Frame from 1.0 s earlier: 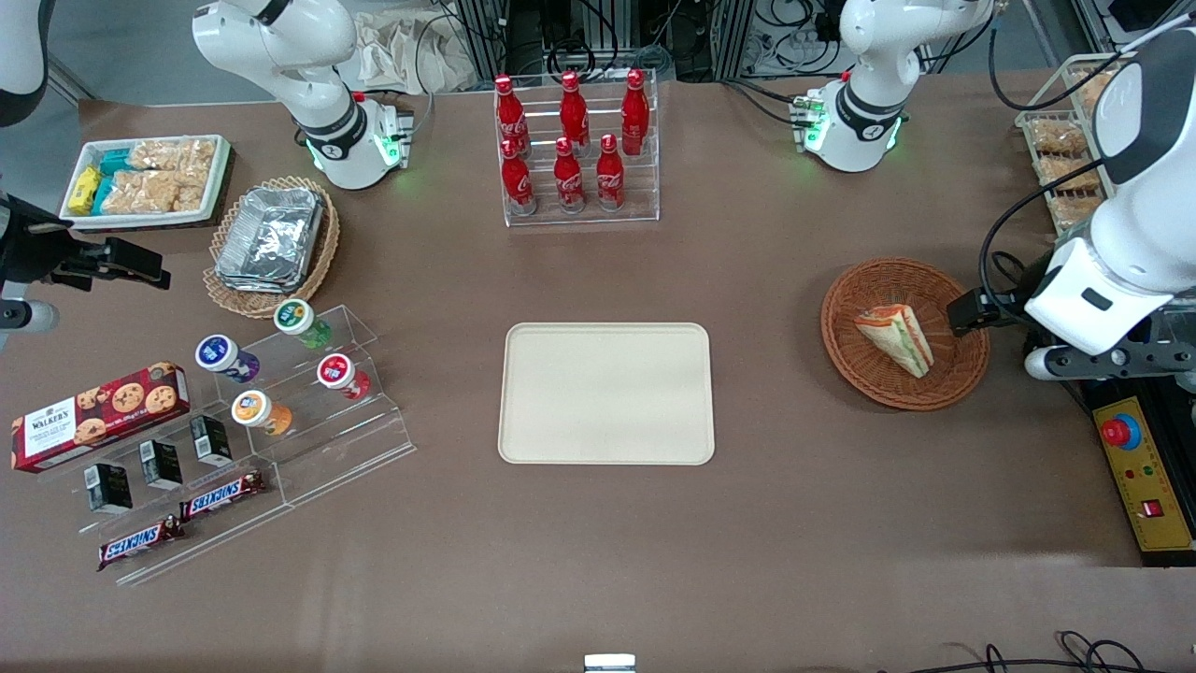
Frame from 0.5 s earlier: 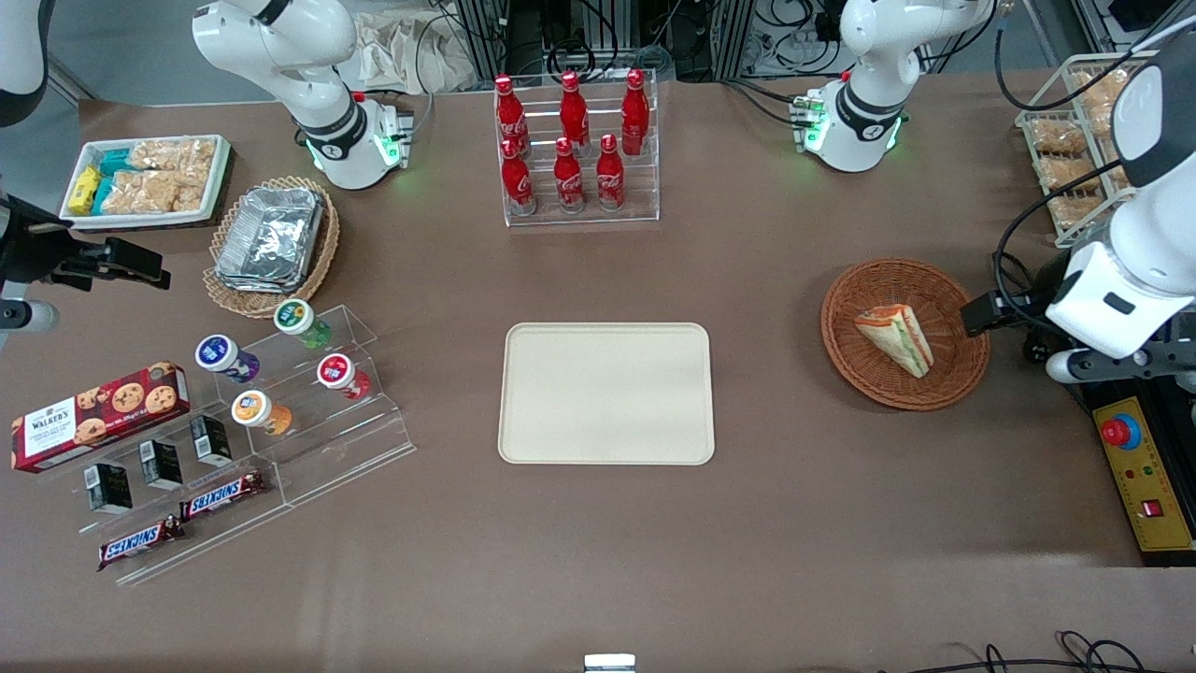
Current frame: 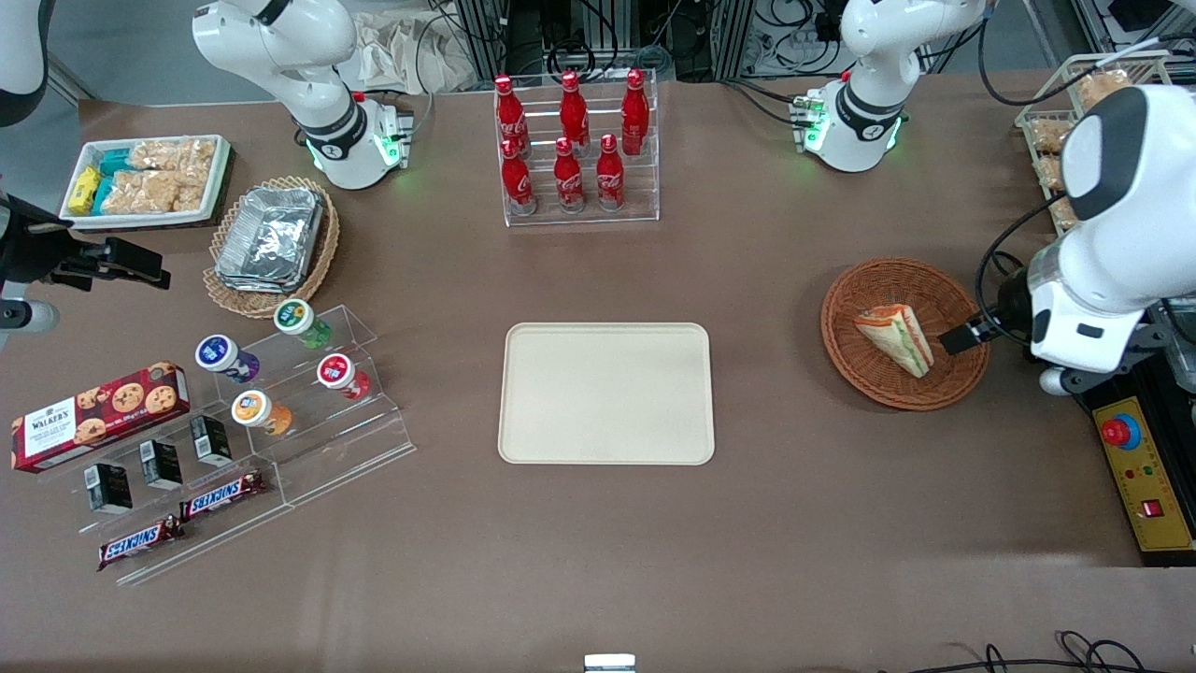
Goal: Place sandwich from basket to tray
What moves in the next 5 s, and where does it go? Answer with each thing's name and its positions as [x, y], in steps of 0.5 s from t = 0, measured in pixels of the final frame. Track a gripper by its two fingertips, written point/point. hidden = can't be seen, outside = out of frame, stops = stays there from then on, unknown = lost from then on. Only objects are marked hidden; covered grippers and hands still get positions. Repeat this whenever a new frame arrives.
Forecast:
triangular sandwich: [897, 338] [897, 338] [897, 338] [897, 338] [900, 337] [917, 330] [926, 318] [833, 329] [710, 367] [689, 395] [686, 396]
gripper: [946, 346]/[1002, 314] [901, 339]/[932, 296] [910, 340]/[932, 298] [902, 337]/[922, 296] [893, 337]/[912, 300] [899, 329]/[907, 315] [924, 302]/[932, 294] [809, 287]/[821, 282] [707, 329]/[718, 328] [687, 367]/[698, 367] [679, 373]/[696, 372]

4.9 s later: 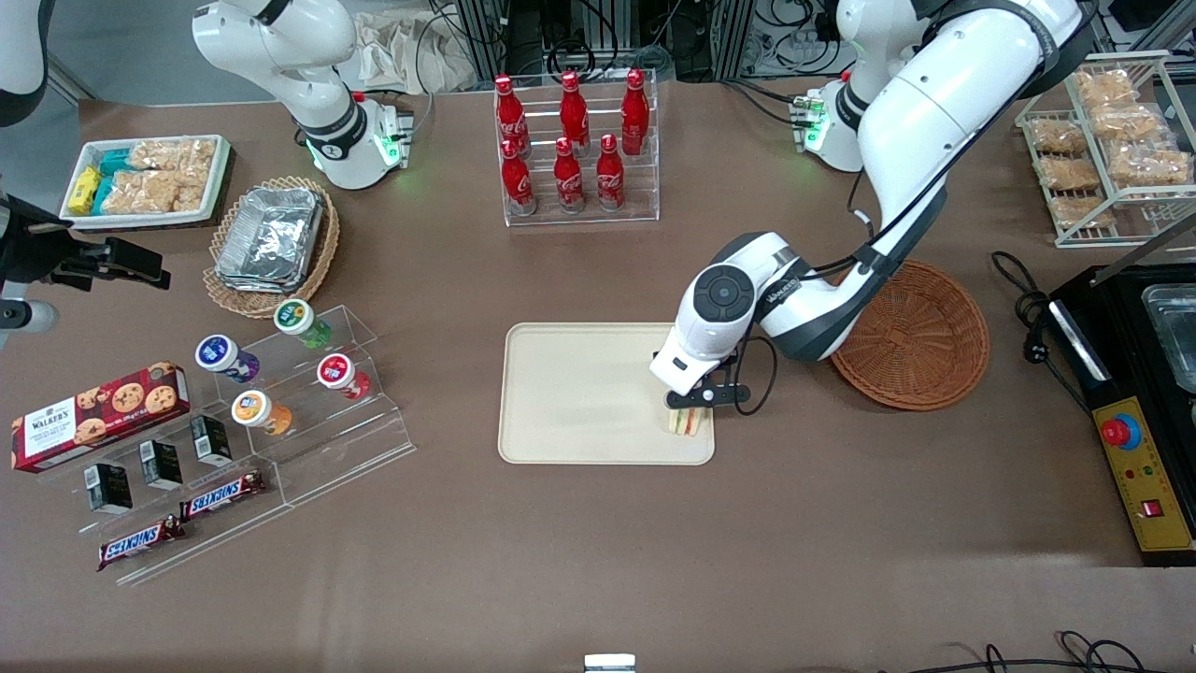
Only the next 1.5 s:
gripper: [680, 373]/[695, 372] [659, 389]/[707, 380] [738, 362]/[801, 338] [912, 282]/[990, 276]

